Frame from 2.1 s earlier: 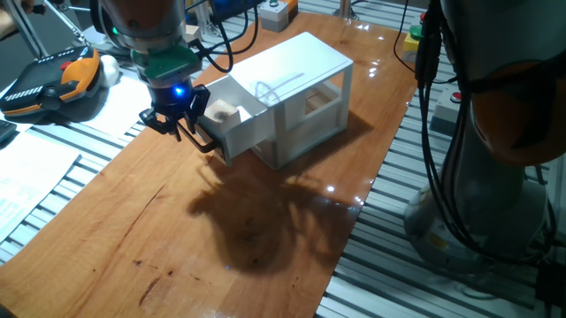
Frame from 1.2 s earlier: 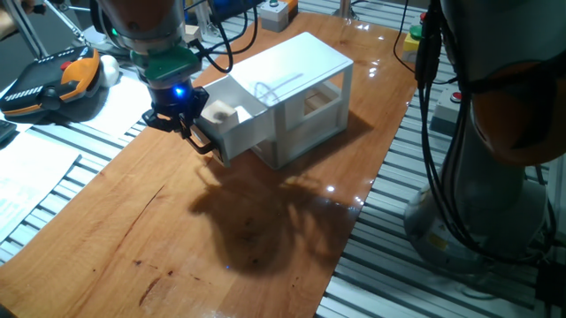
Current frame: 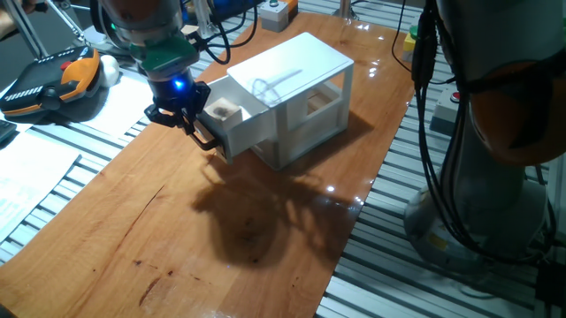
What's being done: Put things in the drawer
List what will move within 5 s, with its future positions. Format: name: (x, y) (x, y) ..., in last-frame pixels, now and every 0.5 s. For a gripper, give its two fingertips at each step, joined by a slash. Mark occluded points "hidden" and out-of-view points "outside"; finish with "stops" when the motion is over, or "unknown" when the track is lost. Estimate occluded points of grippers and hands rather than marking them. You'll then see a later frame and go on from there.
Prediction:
white plastic drawer with black handle: (249, 116) (252, 114) (254, 113) (257, 112) (259, 111) (262, 109) (266, 107) (270, 105) (275, 103) (277, 101) (279, 101)
wooden block with hole: (224, 115) (227, 114) (229, 113) (232, 112) (235, 111) (238, 109) (241, 107) (246, 105) (249, 103) hidden hidden
gripper: (185, 127)/(188, 126) (189, 127)/(192, 125) (192, 125)/(194, 124) (194, 125)/(197, 123) (197, 123)/(200, 122) (200, 122)/(203, 120) (204, 120)/(206, 118) (208, 117)/(210, 116) (213, 115)/(216, 114) stops

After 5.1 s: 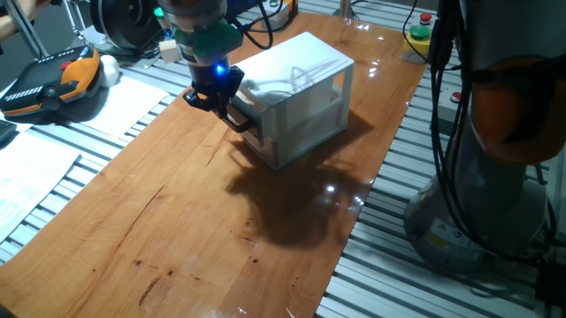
white plastic drawer with black handle: (279, 101) (281, 100) (283, 99) (285, 98) (286, 97) (287, 97) (288, 96) (290, 95) stops
gripper: (218, 113)/(220, 111) (220, 111)/(222, 110) (222, 110)/(224, 108) (225, 108)/(227, 107) (228, 107)/(230, 106) (228, 109)/(230, 108) (231, 110)/(233, 109) (235, 110)/(237, 109) (237, 111)/(239, 110) (231, 112)/(242, 106) (221, 112)/(239, 102)

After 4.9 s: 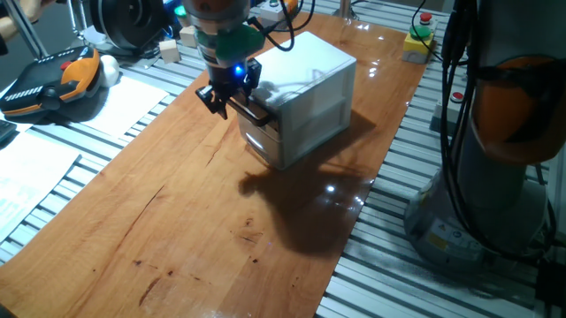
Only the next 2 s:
gripper: (223, 113)/(241, 102) (208, 105)/(223, 96) (203, 105)/(204, 104) (197, 101)/(197, 101) (197, 98)/(197, 98)

